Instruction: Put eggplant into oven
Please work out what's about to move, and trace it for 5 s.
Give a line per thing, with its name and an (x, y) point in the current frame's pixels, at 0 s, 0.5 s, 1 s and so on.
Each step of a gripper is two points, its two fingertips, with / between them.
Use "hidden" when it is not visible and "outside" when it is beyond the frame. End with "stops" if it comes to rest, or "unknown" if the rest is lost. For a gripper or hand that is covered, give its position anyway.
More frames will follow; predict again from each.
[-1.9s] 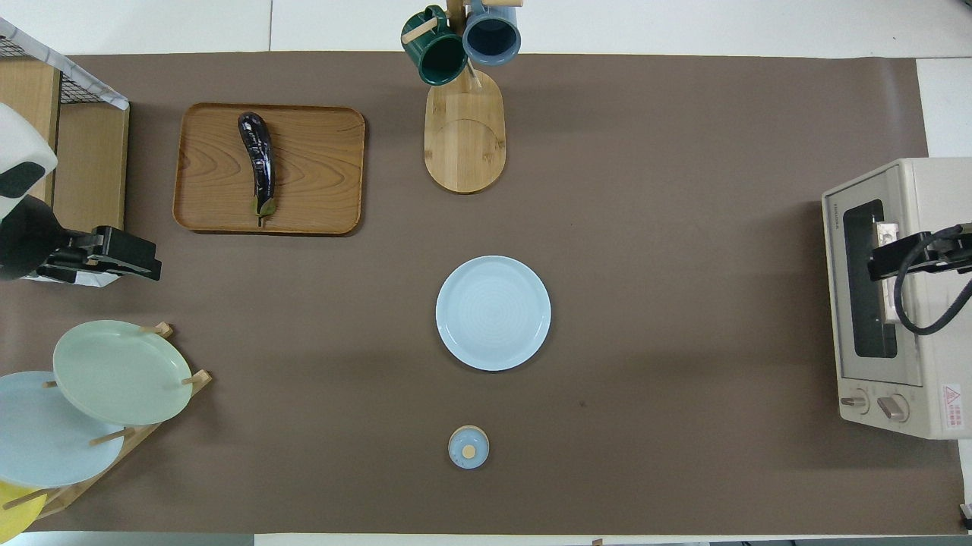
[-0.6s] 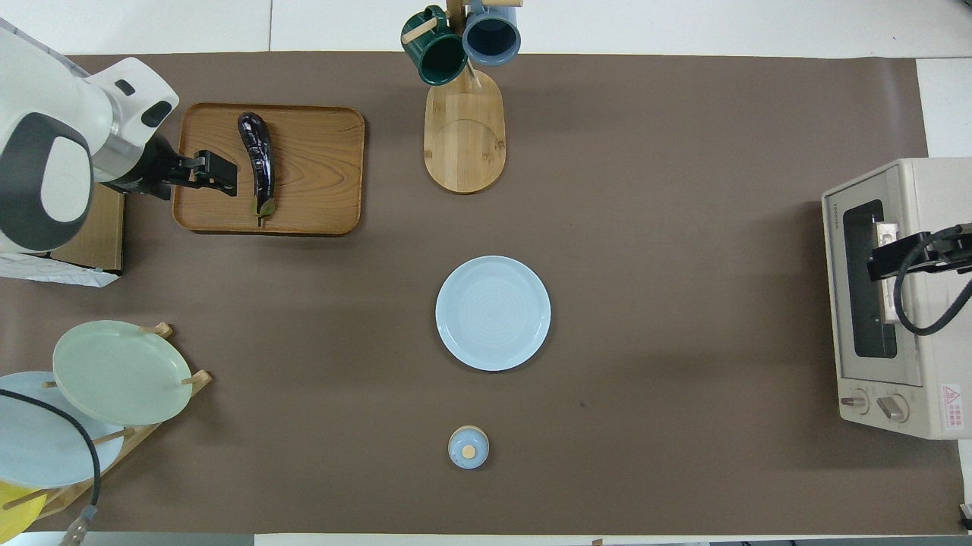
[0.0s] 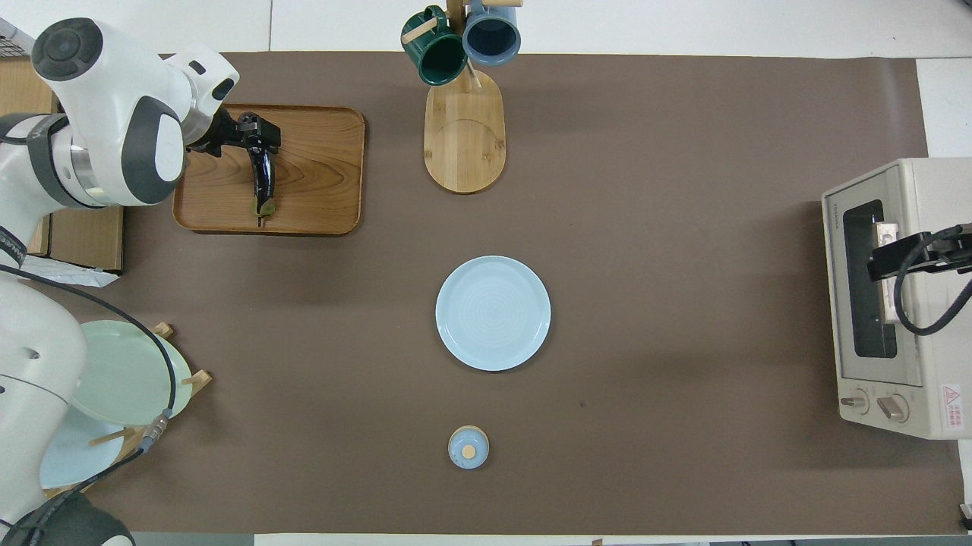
dark purple eggplant: (260, 165) (260, 165) (260, 165) (290, 184) (320, 202) (363, 231) (451, 296) (486, 314) stops
oven door with glass window: (873, 276) (873, 276) (873, 276) (866, 276) (859, 276) (846, 277) (808, 280) (788, 284) stops
robot's left gripper: (269, 144)/(217, 148) (279, 155)/(229, 159) (279, 161)/(241, 163) (271, 162)/(252, 163) (264, 165)/(243, 168) (383, 221)/(360, 224) (471, 298)/(450, 300) (497, 309)/(477, 310) (504, 308)/(481, 309) (509, 296)/(455, 301) (397, 226)/(338, 235)
robot's right gripper: (959, 264)/(878, 271) (927, 261)/(872, 266) (889, 277)/(888, 277) (896, 277)/(895, 277) (894, 276)/(894, 277) (844, 276)/(843, 276) (759, 272)/(758, 272) (725, 277)/(725, 277) (722, 272)/(721, 272) (695, 265)/(683, 265) (691, 258)/(648, 261)

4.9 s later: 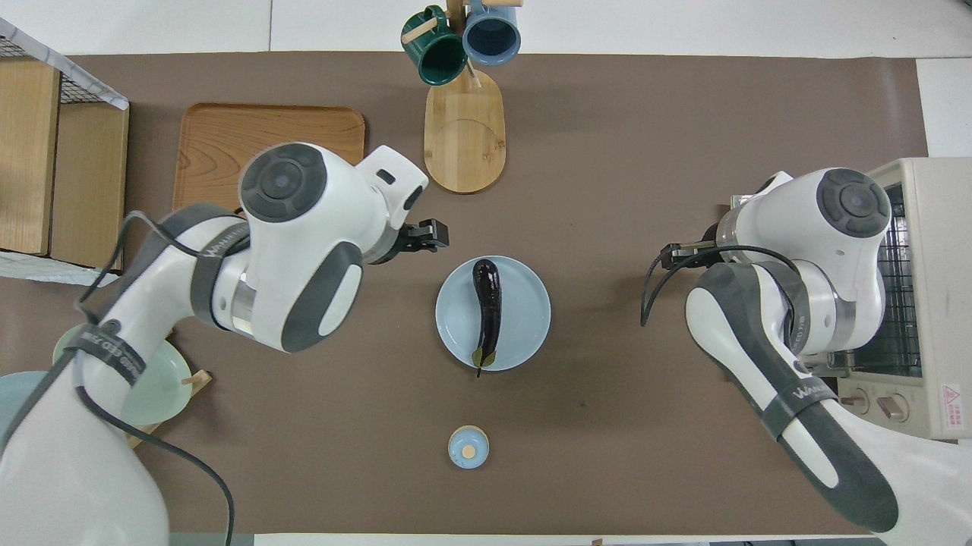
dark purple eggplant: (488, 314) (488, 314) (488, 314) (488, 314) (500, 318) (601, 279) hidden hidden hidden hidden hidden
light blue plate: (492, 312) (492, 312) (492, 312) (493, 313) (505, 315) (613, 277) hidden hidden hidden hidden hidden
robot's left gripper: (431, 242)/(373, 251) (302, 193)/(241, 204) (215, 206)/(146, 212) (179, 243)/(104, 248) (177, 252)/(101, 253) stops
robot's right gripper: (705, 261)/(669, 263) (582, 273)/(525, 274) (461, 301)/(416, 300) (449, 318)/(423, 319) (455, 318)/(452, 319) (552, 279)/(550, 279) (729, 273)/(727, 273) (798, 286)/(796, 287) (812, 294)/(810, 294) (823, 291)/(800, 295) (753, 265)/(751, 265)

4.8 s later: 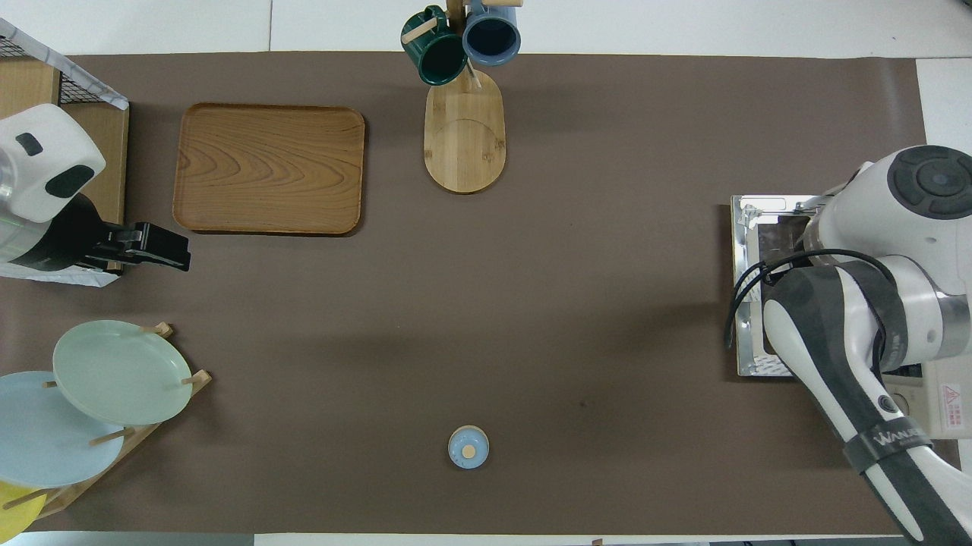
light blue plate: hidden (876, 285) (875, 285) (872, 285) (872, 285) (879, 285) hidden (902, 285) stops
oven door with glass window: (787, 285) (787, 285) (787, 285) (787, 285) (787, 285) (798, 282) (847, 276) (873, 276) stops
robot's right gripper: (799, 273)/(779, 277) (715, 271)/(714, 271) (718, 281)/(717, 281) (725, 284)/(725, 284) (727, 284)/(727, 285) (754, 279)/(753, 279) (852, 272)/(852, 272) (897, 280)/(896, 280) (915, 252)/(879, 258) (950, 251)/(871, 260) (944, 247)/(864, 256)

